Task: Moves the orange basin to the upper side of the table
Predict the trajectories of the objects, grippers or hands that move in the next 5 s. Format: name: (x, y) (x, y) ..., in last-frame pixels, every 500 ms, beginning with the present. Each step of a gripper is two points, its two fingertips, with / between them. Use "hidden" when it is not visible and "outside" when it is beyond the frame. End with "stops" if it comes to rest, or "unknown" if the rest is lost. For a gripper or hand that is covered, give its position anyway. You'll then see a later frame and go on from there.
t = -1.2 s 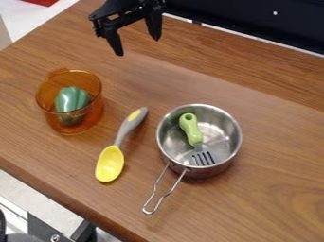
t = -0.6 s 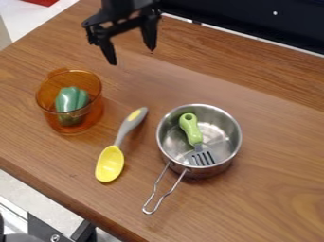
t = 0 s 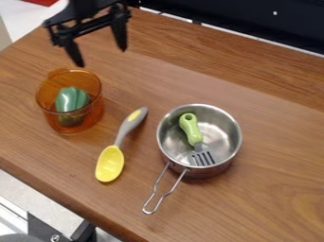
transparent orange basin: (70, 101) (70, 101) (70, 101) (71, 100) (73, 98) (75, 89) (96, 66) (136, 55) (177, 44) (177, 44) (177, 47)
green bell pepper: (72, 106) (72, 106) (72, 106) (73, 105) (74, 103) (75, 94) (94, 72) (134, 62) (173, 52) stops
black robot gripper: (82, 67)/(124, 51) (29, 83)/(74, 69) (18, 109)/(62, 93) (24, 120)/(57, 106) (35, 118)/(55, 108) (45, 108)/(54, 102) (68, 87)/(77, 83) (113, 78)/(120, 73) (157, 68)/(164, 63) (158, 63)/(165, 58) (155, 64)/(169, 54)

